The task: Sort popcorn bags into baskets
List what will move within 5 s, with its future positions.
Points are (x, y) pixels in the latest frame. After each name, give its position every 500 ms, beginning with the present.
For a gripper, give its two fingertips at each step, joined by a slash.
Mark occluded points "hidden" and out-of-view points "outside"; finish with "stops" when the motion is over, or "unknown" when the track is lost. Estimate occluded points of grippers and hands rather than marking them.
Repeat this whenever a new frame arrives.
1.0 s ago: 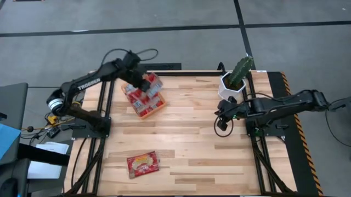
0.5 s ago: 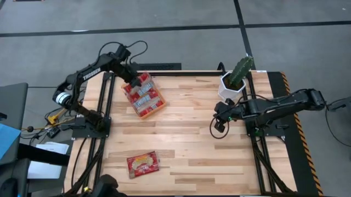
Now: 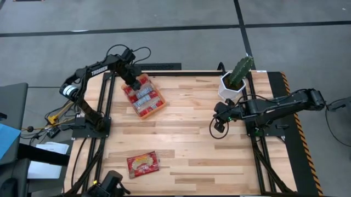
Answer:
red popcorn bag with yellow picture: (143, 164) (143, 164) (143, 164) (143, 164) (143, 164) (143, 165) (144, 169) (146, 167) (152, 156) (150, 136) (147, 114)
robot's left gripper: (139, 87)/(140, 88) (137, 83)/(142, 86) (137, 82)/(141, 87) (140, 129)/(142, 136) (138, 143)/(140, 151) (140, 150)/(142, 160) (142, 159)/(143, 166) (144, 161)/(144, 161) (154, 151)/(154, 151) (153, 121)/(153, 121) (145, 97)/(145, 97)

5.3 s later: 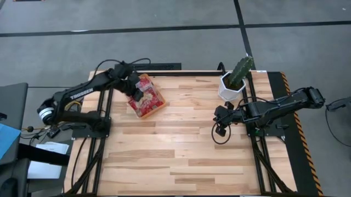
robot's left gripper: (144, 95)/(144, 95) (147, 95)/(147, 95) (143, 89)/(147, 91) (147, 72)/(149, 78) (139, 87)/(141, 92) (134, 96)/(136, 101) (136, 105)/(138, 110) (136, 108)/(138, 113) stops
robot's right gripper: (213, 120)/(214, 119) (213, 120)/(214, 119) (213, 120)/(213, 119) (217, 106)/(217, 106) (236, 99)/(236, 98) (228, 103)/(228, 102) (223, 105)/(223, 105) stops

